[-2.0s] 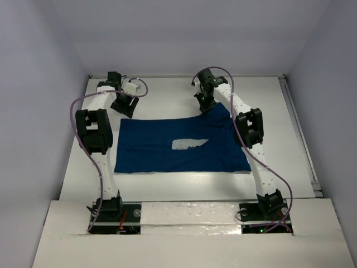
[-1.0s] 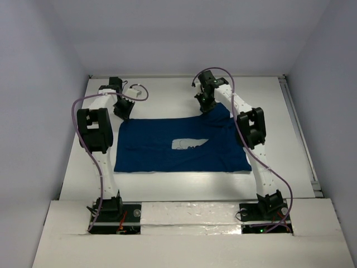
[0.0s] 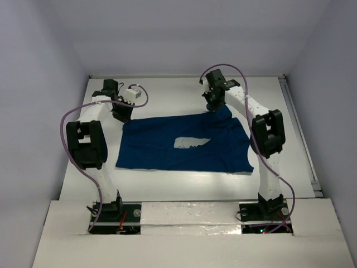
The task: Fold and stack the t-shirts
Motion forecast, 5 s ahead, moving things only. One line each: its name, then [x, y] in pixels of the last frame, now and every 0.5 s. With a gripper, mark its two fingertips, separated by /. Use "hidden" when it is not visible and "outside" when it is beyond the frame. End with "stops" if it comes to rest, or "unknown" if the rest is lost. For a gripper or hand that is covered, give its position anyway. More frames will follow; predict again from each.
dark blue t-shirt: [188, 142] [188, 145] [188, 147] [188, 148] [188, 151] [188, 155] [188, 156] [188, 156] [190, 156] stops
robot's left gripper: [129, 122]/[130, 122] [128, 127]/[129, 128] [128, 128]/[129, 128] [126, 121]/[127, 121] [125, 132]/[126, 133] [127, 132]/[128, 133] [124, 143]/[125, 143] [128, 152]/[131, 156] [125, 139]/[128, 142] [130, 137]/[133, 139] [132, 138]/[135, 140]
robot's right gripper: [215, 110]/[215, 110] [215, 114]/[215, 113] [218, 119]/[218, 119] [218, 131]/[218, 130] [214, 143]/[214, 143] [215, 154]/[215, 154] [216, 162]/[218, 159] [215, 162]/[218, 157] [214, 142]/[219, 135] [220, 131]/[227, 124] [217, 132]/[223, 125]

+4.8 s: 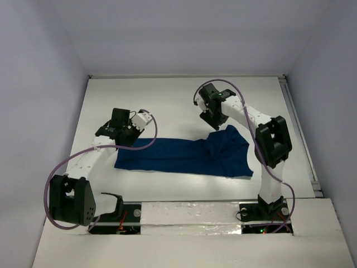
robot's left gripper: [132, 138]/[134, 140] [135, 138]/[138, 141] [136, 139]/[138, 141] [138, 140]/[140, 143] [139, 141]/[141, 143] [140, 142]/[143, 144] [141, 142]/[143, 144] [141, 142]/[143, 144] [143, 144]/[145, 146] [145, 140]/[146, 142] [143, 139]/[146, 141]
robot's right gripper: [218, 129]/[224, 122] [218, 134]/[223, 129] [220, 133]/[220, 133] [227, 134]/[227, 134] [233, 154]/[233, 154] [237, 160]/[237, 160] [237, 167]/[237, 167] [232, 159]/[235, 153] [222, 153]/[223, 151] [224, 160]/[225, 158] [221, 154]/[222, 153]

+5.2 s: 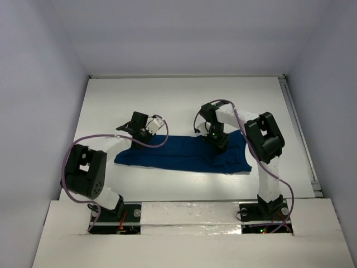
robot's left gripper: [140, 141]/[143, 144] [130, 138]/[134, 143] [123, 149]/[127, 154] [125, 152]/[129, 156] [122, 147]/[124, 149] [121, 144]/[123, 146] [118, 145]/[122, 149] [110, 139]/[114, 143] [116, 133]/[121, 137] [120, 131]/[126, 133] [125, 134]/[129, 136]

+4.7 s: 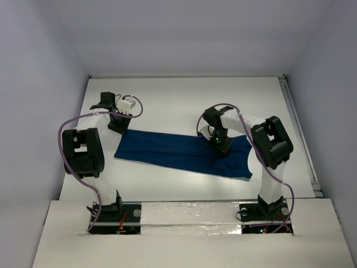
dark blue t-shirt: [187, 152] [187, 152] [186, 151] [185, 150] [185, 150] [185, 150] [185, 150] [185, 151] [185, 143] [184, 139] [184, 138]
robot's left gripper: [122, 131]/[127, 133] [126, 134]/[128, 135] [125, 131]/[127, 132] [125, 124]/[127, 125] [122, 127]/[126, 128] [122, 122]/[124, 123] [132, 139]/[133, 139] [132, 139]/[133, 140] [130, 141]/[131, 141] [130, 148]/[131, 149] [142, 147]/[142, 148]
robot's right gripper: [225, 158]/[226, 156] [225, 158]/[226, 156] [225, 158]/[226, 156] [224, 158]/[226, 156] [224, 158]/[226, 156] [225, 157]/[226, 156] [225, 156]/[225, 156] [226, 155]/[226, 155] [219, 138]/[219, 138] [221, 119]/[221, 119] [221, 113]/[222, 112]

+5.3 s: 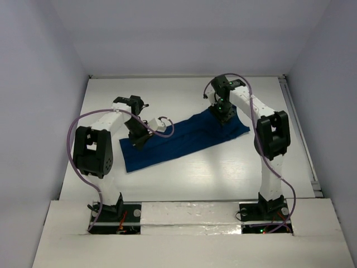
dark blue t-shirt: [184, 138] [184, 138] [184, 138] [185, 142] [188, 148] [189, 149] [189, 149] [189, 149] [188, 148] [181, 141] [175, 135]
robot's left gripper: [142, 149]/[142, 151] [145, 138]/[145, 139] [146, 140]/[146, 141] [145, 144]/[145, 145] [160, 170]/[160, 171] [185, 148]/[185, 149] [201, 122]/[201, 123] [204, 117]/[205, 118] [203, 117]/[204, 117] [193, 109]/[194, 109] [174, 100]/[174, 100]
robot's right gripper: [222, 127]/[227, 123] [220, 128]/[221, 127] [217, 132]/[218, 131] [213, 122]/[214, 122] [207, 115]/[209, 113] [210, 109]/[213, 107] [234, 105]/[234, 105] [254, 99]/[254, 99] [246, 105]/[246, 105] [244, 106]/[244, 106] [241, 108]/[241, 108]

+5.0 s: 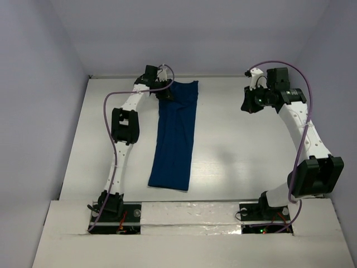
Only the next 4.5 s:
robot's left gripper: [174, 100]/[174, 100] [174, 96]/[176, 96] [157, 73]/[162, 76] [135, 109]/[143, 114] [129, 118]/[137, 123] [128, 118]/[136, 123] [129, 118]/[137, 123] [130, 118]/[138, 123] stops
robot's right gripper: [241, 108]/[241, 108] [222, 122]/[230, 114] [211, 124]/[222, 108] [183, 161]/[185, 145] [179, 185]/[178, 170] [174, 188]/[172, 174] [170, 190]/[168, 176] [169, 192]/[167, 178] [167, 190]/[165, 179] [165, 186]/[165, 182]

